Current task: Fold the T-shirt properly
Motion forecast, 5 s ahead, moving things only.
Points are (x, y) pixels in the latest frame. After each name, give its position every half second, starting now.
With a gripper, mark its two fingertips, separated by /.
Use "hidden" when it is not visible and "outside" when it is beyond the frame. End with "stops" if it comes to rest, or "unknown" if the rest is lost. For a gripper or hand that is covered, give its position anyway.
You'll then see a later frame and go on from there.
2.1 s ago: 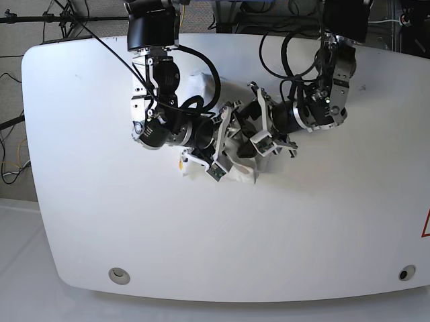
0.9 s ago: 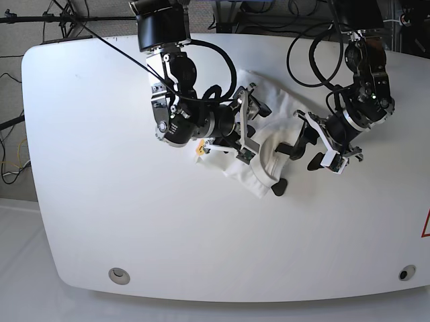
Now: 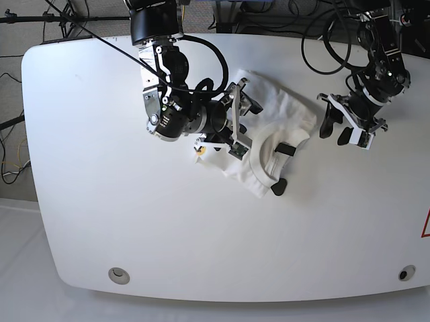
white T-shirt: (257, 133) (257, 133) (257, 133) (257, 133) (257, 134) (258, 136) (258, 139) stops
robot's left gripper: (339, 146)/(324, 140) (312, 138)/(296, 130) (294, 131)/(278, 122) (289, 111)/(274, 103) (291, 106)/(277, 99) (301, 127)/(287, 121) (304, 152)/(292, 147) (297, 167)/(285, 163) (299, 173)/(287, 168) (331, 167)/(317, 162) (346, 136)/(331, 131)
robot's right gripper: (257, 112)/(243, 129) (254, 129)/(241, 147) (231, 168)/(227, 172) (223, 181)/(223, 181) (215, 171)/(215, 171) (202, 149)/(202, 149) (206, 129)/(205, 130) (213, 113)/(212, 114) (209, 112)/(209, 112) (197, 115)/(197, 115) (185, 115)/(185, 115)

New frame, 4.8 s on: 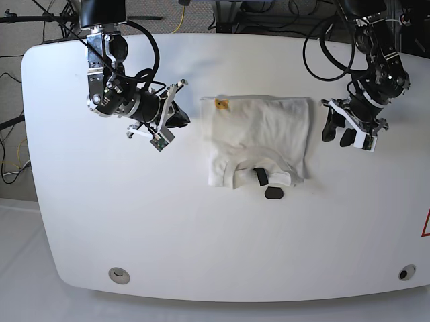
white T-shirt: (258, 140) (258, 140) (258, 140) (258, 140) (260, 148) (262, 159) (259, 171) stops
robot's left gripper: (341, 148)/(326, 144) (353, 120)/(338, 115) (362, 108)/(347, 104) (362, 108)/(347, 104) (368, 108)/(353, 104) (373, 107)/(358, 104) (372, 105)/(358, 102) (372, 105)/(358, 102) (372, 101)/(357, 98) (362, 104)/(347, 100) (367, 104)/(352, 100)
robot's right gripper: (188, 122)/(188, 122) (190, 100)/(190, 100) (247, 83)/(246, 83) (255, 94)/(255, 95) (260, 112)/(260, 112) (270, 125)/(270, 125) (267, 142)/(267, 143) (264, 139)/(264, 139) (210, 176)/(209, 176) (138, 145)/(137, 146) (92, 108)/(91, 108)

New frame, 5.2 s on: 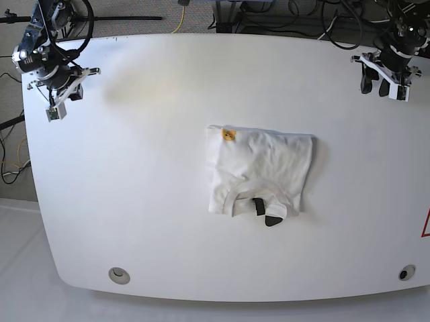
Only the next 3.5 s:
robot's left gripper: (380, 97)/(365, 94) (396, 74)/(382, 72) (402, 32)/(388, 31) outside outside outside (325, 21)/(314, 16) (310, 22)/(299, 17)
robot's right gripper: (80, 99)/(80, 99) (49, 70)/(49, 70) (28, 27)/(28, 27) outside outside outside outside outside

